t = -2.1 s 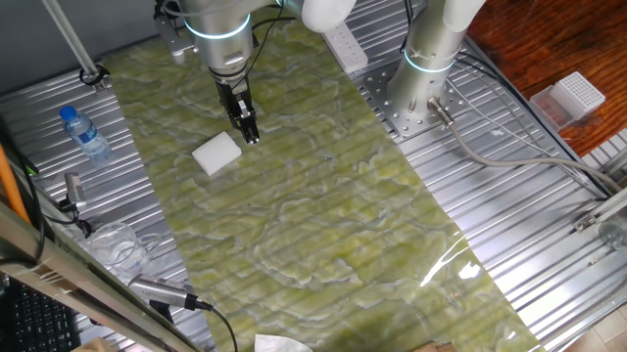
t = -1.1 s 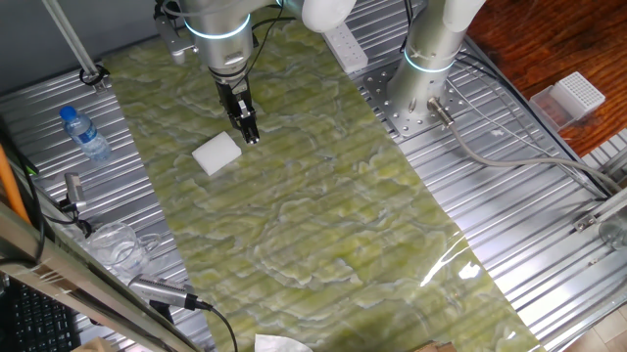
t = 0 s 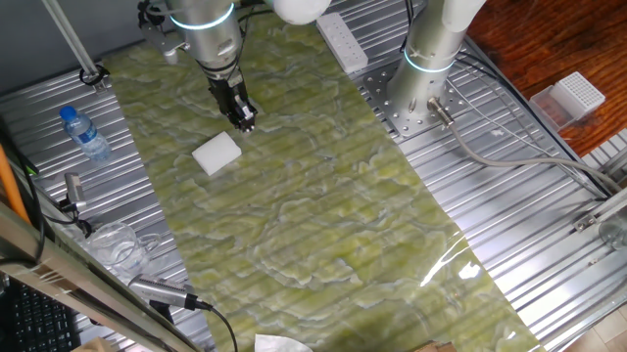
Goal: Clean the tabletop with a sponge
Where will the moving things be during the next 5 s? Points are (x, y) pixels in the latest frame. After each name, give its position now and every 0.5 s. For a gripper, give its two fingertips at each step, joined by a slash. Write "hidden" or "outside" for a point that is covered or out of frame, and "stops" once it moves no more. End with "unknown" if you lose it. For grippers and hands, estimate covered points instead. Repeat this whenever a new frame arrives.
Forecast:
gripper: (247, 134)/(238, 126) (242, 129)/(242, 129) (239, 128)/(239, 128) (232, 119)/(232, 119) (234, 121)/(234, 121) (233, 123)/(233, 123) (233, 124)/(233, 124) (233, 124)/(233, 124) (234, 124)/(233, 124) (232, 130)/(225, 126) (225, 137)/(211, 129)

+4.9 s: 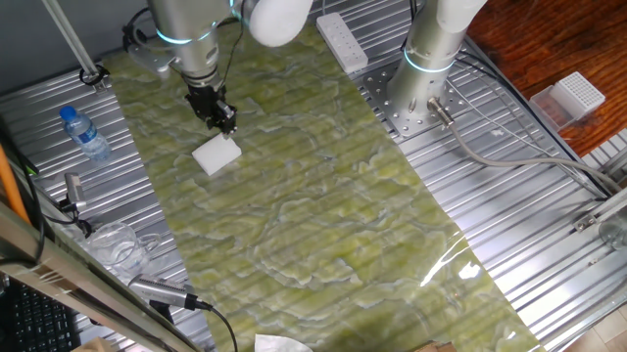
gripper: (225, 135)/(213, 128) (224, 140)/(211, 132) (229, 146)/(206, 132) (226, 151)/(207, 139) (226, 154)/(209, 143) (226, 156)/(209, 145) (226, 158)/(210, 146) (224, 157)/(213, 150) (221, 155)/(217, 152) (221, 156)/(220, 155) (224, 159)/(223, 158)

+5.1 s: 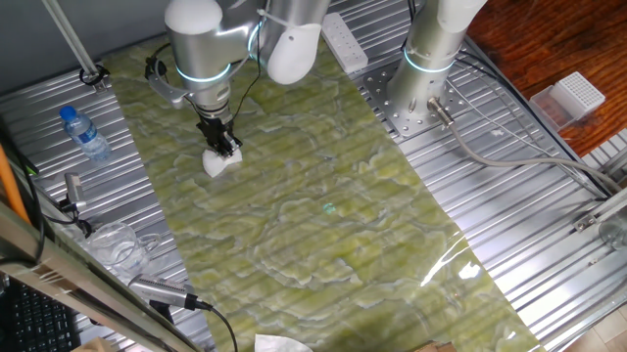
white sponge: (221, 157) (226, 161) (229, 161) (231, 162) (233, 164) (234, 168) (236, 173) (234, 170) stops
gripper: (225, 159)/(223, 157) (230, 161)/(228, 161) (232, 161)/(230, 159) (234, 163)/(233, 162) (235, 164)/(234, 163) (237, 169)/(236, 168) (239, 174)/(238, 173) (238, 173)/(237, 171) (235, 166)/(234, 165) stops

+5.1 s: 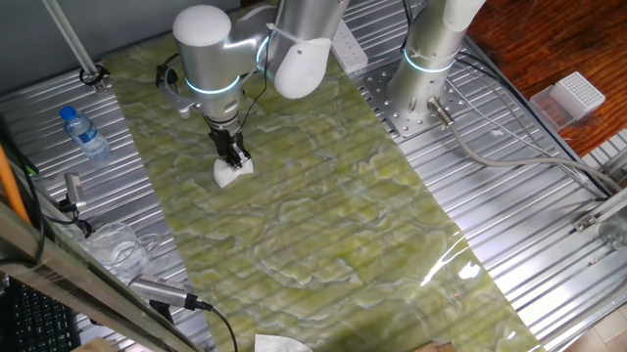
white sponge: (232, 167) (233, 168) (233, 169) (232, 166) (229, 156) stops
gripper: (235, 169)/(234, 168) (236, 171)/(235, 169) (236, 171)/(235, 170) (234, 165)/(232, 163) (232, 156)/(230, 155) (234, 155)/(233, 154) (234, 154)/(233, 153) (236, 154)/(230, 149) (239, 152)/(227, 144) (242, 149)/(223, 137) (240, 145)/(224, 134)

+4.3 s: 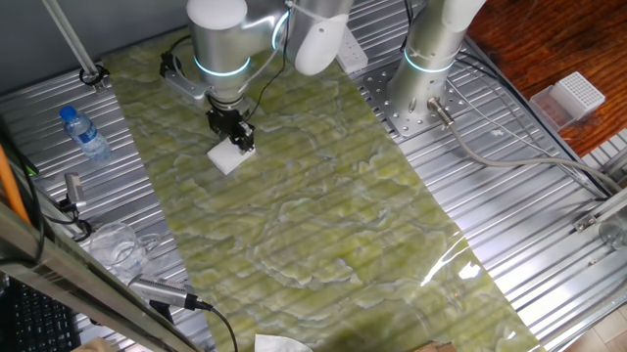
gripper: (241, 151)/(224, 140) (242, 146)/(223, 134) (236, 140)/(229, 135) (232, 137)/(232, 137) (232, 130)/(232, 130) stops

